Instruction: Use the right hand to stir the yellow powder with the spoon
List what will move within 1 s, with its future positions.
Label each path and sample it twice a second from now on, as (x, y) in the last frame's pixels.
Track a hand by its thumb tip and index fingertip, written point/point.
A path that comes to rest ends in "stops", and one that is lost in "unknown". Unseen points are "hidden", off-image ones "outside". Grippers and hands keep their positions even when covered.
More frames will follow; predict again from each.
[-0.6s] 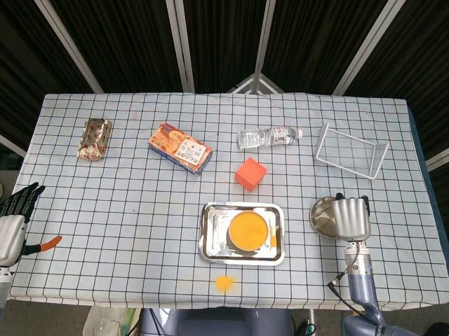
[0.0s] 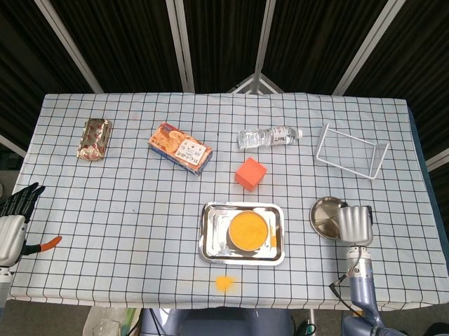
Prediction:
right robot hand: (342, 211)/(344, 204) (344, 209)/(347, 198) (356, 212)/(354, 188)

